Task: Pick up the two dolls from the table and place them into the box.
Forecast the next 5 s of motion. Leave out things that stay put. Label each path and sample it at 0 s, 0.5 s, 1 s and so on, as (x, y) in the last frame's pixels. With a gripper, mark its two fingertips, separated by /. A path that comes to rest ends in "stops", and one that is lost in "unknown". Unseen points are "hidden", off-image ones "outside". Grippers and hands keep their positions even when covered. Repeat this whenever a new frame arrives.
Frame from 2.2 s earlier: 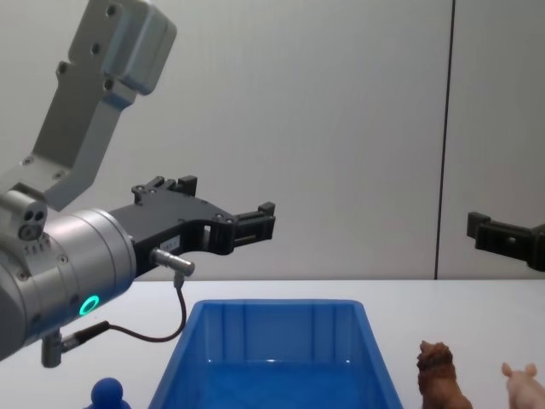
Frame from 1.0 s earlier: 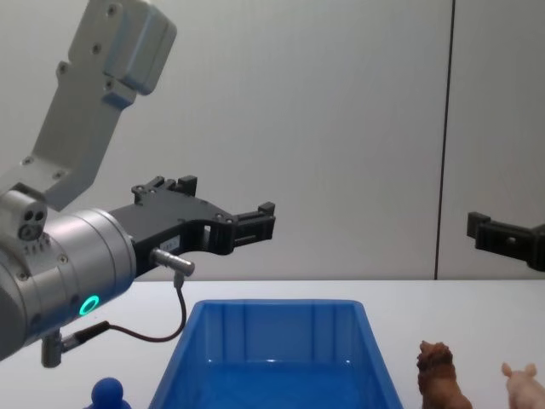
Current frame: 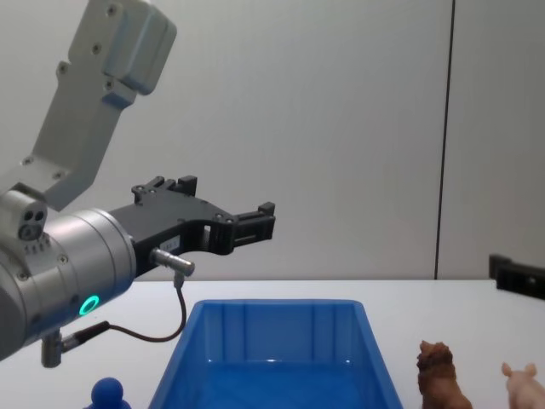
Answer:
pink toy pig: (530, 397) (530, 397) (530, 397) (530, 397) (520, 382) (484, 320) (402, 296) (302, 336) (234, 407) stops
robot's right gripper: (493, 270)/outside (510, 330)/outside (505, 387)/outside outside (509, 406)/(540, 400) (477, 332)/(507, 326) (398, 287)/(426, 281) (307, 308)/(342, 298) (284, 315)/(349, 298) (351, 306)/(423, 288) (401, 339)/(477, 322)

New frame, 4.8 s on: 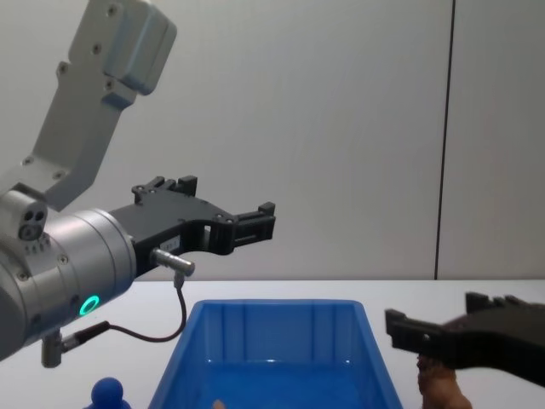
brown toy lion: (442, 388) (442, 388) (442, 388) (433, 389) (427, 350) (386, 287) (318, 346) (285, 403) stops
robot's left gripper: (191, 187)/(264, 213) (191, 187)/(264, 213) (191, 187)/(264, 213) (191, 187)/(264, 213) (191, 187)/(264, 213) (191, 187)/(264, 213) (191, 187)/(264, 213) (191, 187)/(264, 213) (191, 187)/(264, 213) (191, 187)/(263, 214) (157, 205)/(231, 230)
robot's right gripper: (387, 322)/(462, 304) (414, 370)/(490, 353) outside/(492, 395) outside (424, 377)/(447, 372) (390, 295)/(413, 290) (325, 288)/(359, 279) (313, 301)/(379, 286) (387, 293)/(464, 279) (443, 301)/(525, 291) (461, 304)/(543, 294)

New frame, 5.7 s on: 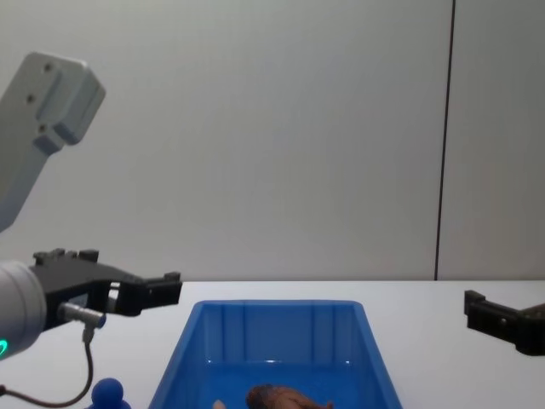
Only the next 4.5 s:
blue toy figure: (107, 405) (107, 405) (107, 405) (107, 405) (106, 405) (102, 405) (112, 355) (135, 293) (189, 273) (241, 374)
robot's left gripper: (91, 262)/(168, 284) (75, 303)/(150, 324) (65, 337)/(140, 356) (62, 360)/(135, 380) (80, 375)/(128, 390) (93, 389)/(112, 395) (103, 353)/(116, 357) (132, 273)/(140, 276) (184, 223)/(193, 225) (238, 200)/(272, 208)

